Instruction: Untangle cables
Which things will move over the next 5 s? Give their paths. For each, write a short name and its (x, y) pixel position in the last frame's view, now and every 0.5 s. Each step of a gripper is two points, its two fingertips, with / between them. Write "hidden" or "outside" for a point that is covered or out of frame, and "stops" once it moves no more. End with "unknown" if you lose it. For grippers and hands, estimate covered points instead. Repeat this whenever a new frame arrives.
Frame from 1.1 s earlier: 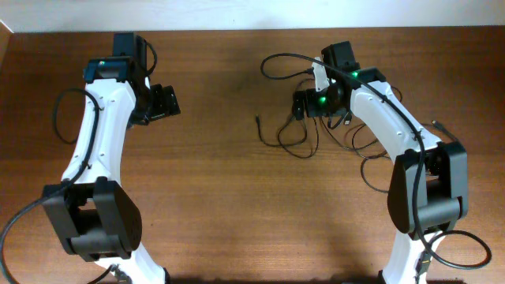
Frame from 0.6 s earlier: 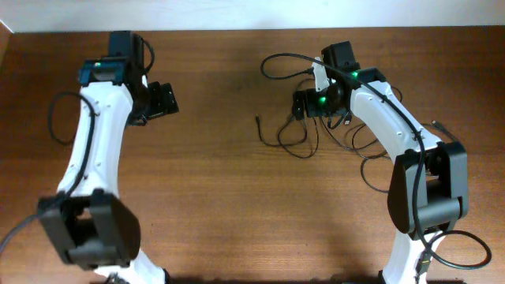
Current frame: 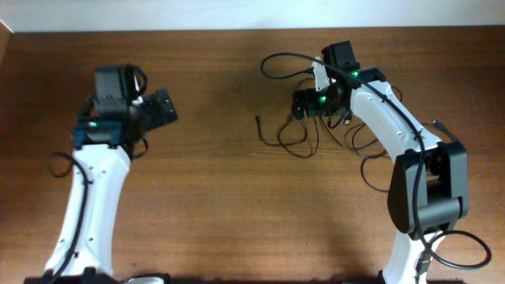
robot's left gripper: (129, 119)/(167, 104) (152, 160)/(185, 151) (155, 204)/(188, 194) (143, 174)/(185, 176) stops
robot's right gripper: (293, 110)/(325, 107) (293, 110)/(325, 108) (293, 111)/(325, 108) (293, 110)/(325, 108) (293, 110)/(325, 108) (293, 110)/(325, 108) (297, 94)/(331, 90) (358, 82)/(411, 64) (394, 131)/(454, 106) (388, 209)/(440, 189) (367, 192)/(415, 173)

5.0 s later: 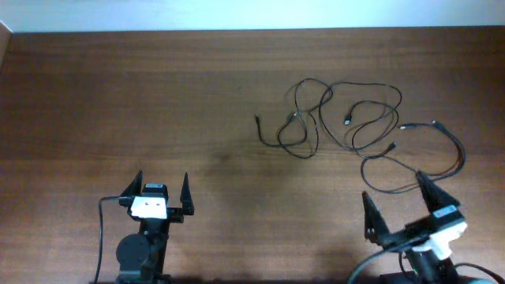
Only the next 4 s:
robot's right gripper: (367, 192)/(415, 173) (350, 179)/(399, 158) (335, 188)/(374, 167) (360, 175)/(403, 168) (367, 173)/(411, 169) (373, 172)/(417, 170) stops

